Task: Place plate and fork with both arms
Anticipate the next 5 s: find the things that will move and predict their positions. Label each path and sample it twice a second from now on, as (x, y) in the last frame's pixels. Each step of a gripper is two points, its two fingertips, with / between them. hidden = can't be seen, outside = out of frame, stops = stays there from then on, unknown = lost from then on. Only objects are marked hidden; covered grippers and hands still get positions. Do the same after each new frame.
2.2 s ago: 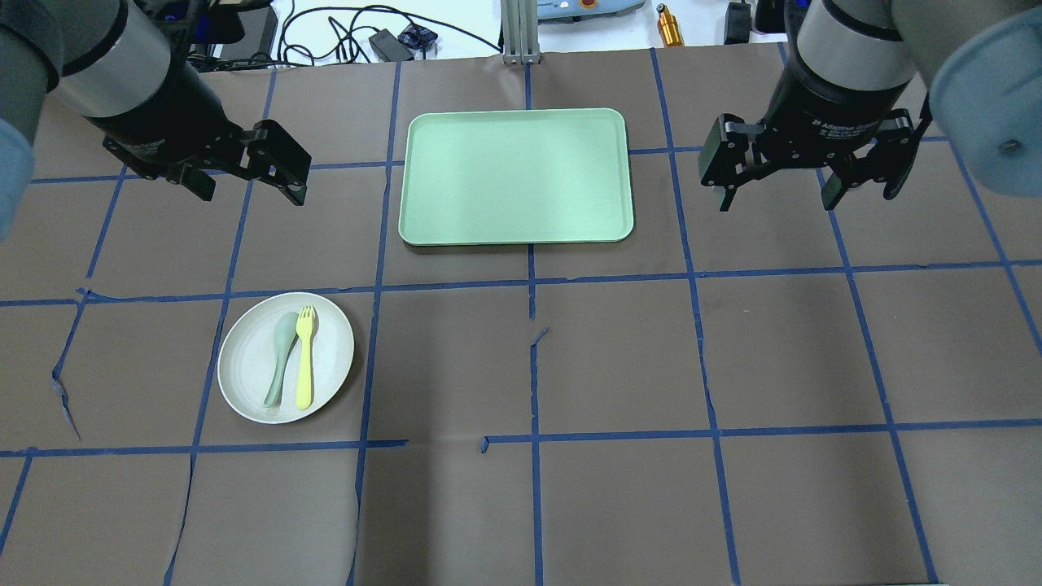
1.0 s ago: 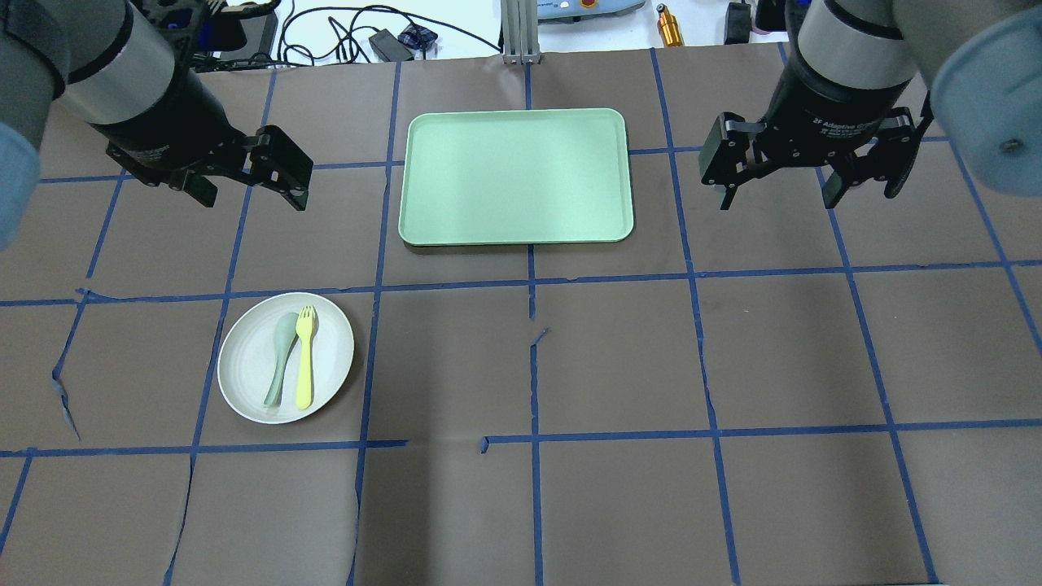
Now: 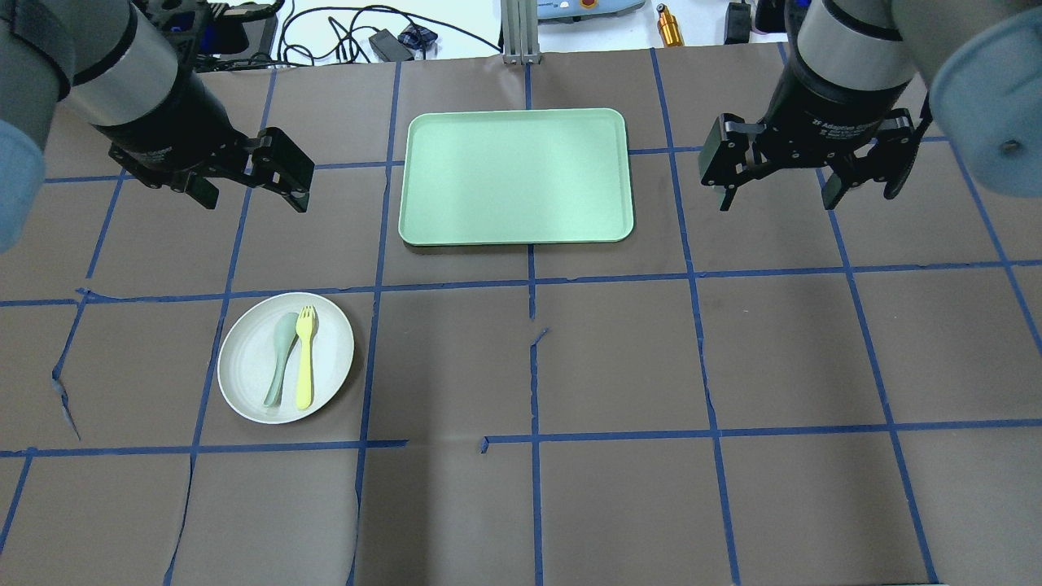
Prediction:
white round plate: (285, 356) (285, 356) (285, 356) (285, 356) (287, 351) (295, 331) (349, 249) (438, 170) (502, 156) (518, 159) (518, 160)
yellow plastic fork: (304, 356) (304, 356) (304, 356) (304, 356) (306, 351) (312, 331) (364, 251) (450, 174) (512, 160) (525, 163) (526, 164)
pale green spoon: (280, 358) (280, 358) (280, 358) (280, 358) (281, 354) (287, 338) (340, 260) (428, 182) (493, 167) (506, 170) (506, 171)
robot's left gripper: (218, 201)/(301, 203) (217, 223)/(298, 225) (195, 303)/(262, 299) (197, 351)/(248, 345) (220, 357)/(239, 355) (229, 342)/(233, 341) (275, 251)/(277, 250) (383, 161)/(385, 161) (453, 160)/(454, 159) (453, 157)/(461, 156) (381, 140)/(432, 136)

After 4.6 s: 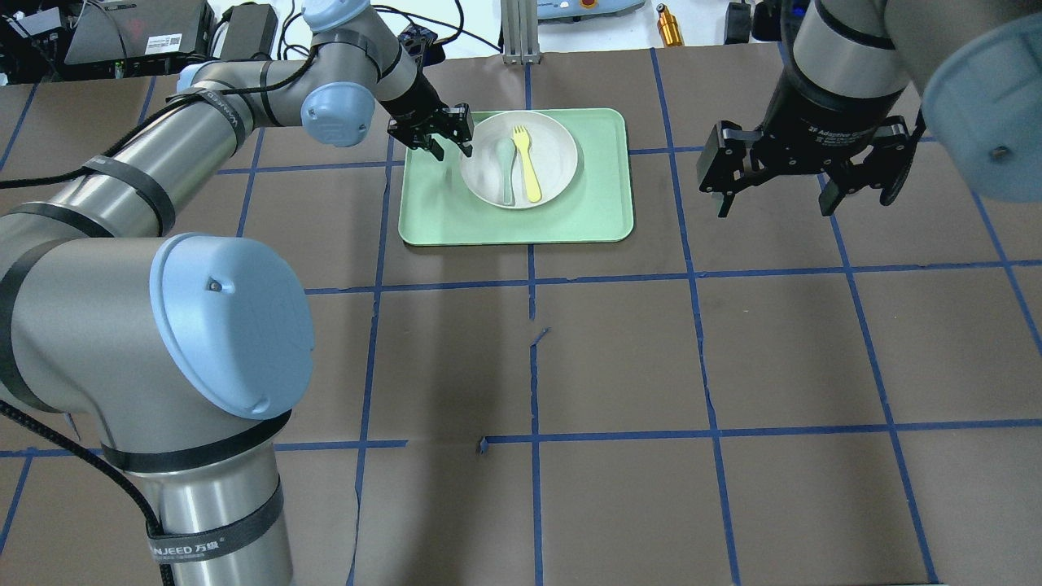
robot's left gripper: (443, 155)/(462, 152) (361, 135)/(416, 131) (292, 143)/(365, 139) (251, 221)/(336, 214) (255, 245)/(337, 239) (260, 219)/(345, 212) (267, 226)/(350, 220) (270, 236)/(352, 230) stops
robot's right gripper: (725, 208)/(820, 207) (725, 208)/(820, 208) (725, 209)/(820, 208) (725, 204)/(820, 204) (711, 177)/(802, 178) (684, 166)/(771, 167) (582, 135)/(651, 135) (538, 146)/(593, 147) (521, 171)/(566, 170) (524, 177)/(556, 177) (526, 182)/(552, 181)

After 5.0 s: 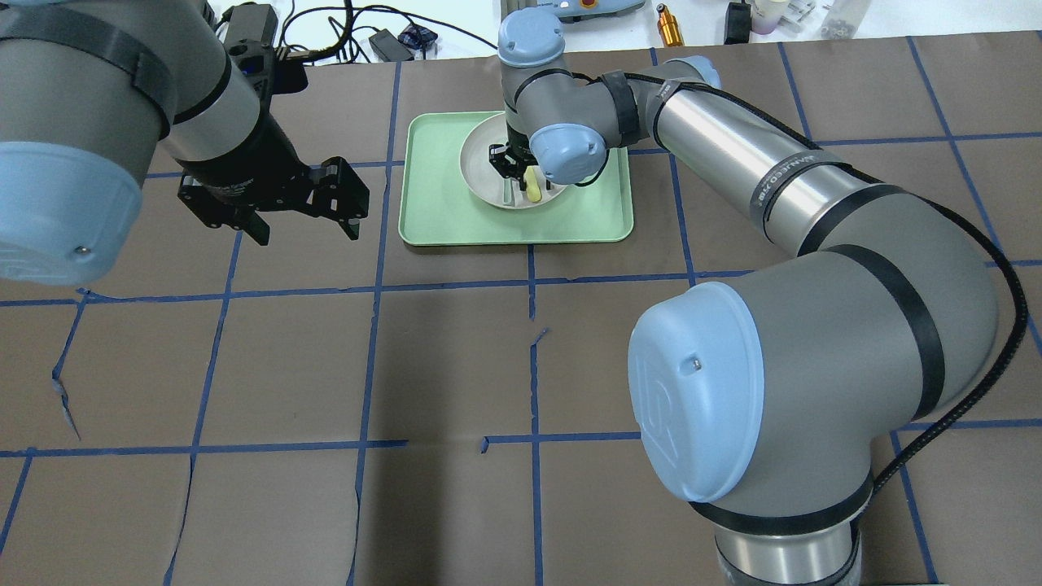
yellow plastic fork: (526, 164) (530, 163) (534, 150) (561, 158) (588, 166) (602, 173) stops
robot's left gripper: (270, 237)/(352, 231) (270, 238)/(352, 231) (270, 238)/(353, 231) (272, 239)/(354, 232) (273, 240)/(354, 233) (273, 240)/(354, 233) (273, 240)/(354, 233) (273, 240)/(355, 233) (271, 236)/(353, 229) (268, 223)/(351, 216) (263, 217)/(348, 209)
robot's right gripper: (527, 182)/(552, 181) (533, 182)/(547, 182) (535, 168)/(548, 168) (587, 152)/(601, 152) (601, 178)/(614, 178) (602, 187)/(622, 186) (640, 162)/(700, 157) (699, 159)/(780, 158) (724, 182)/(818, 183) stops

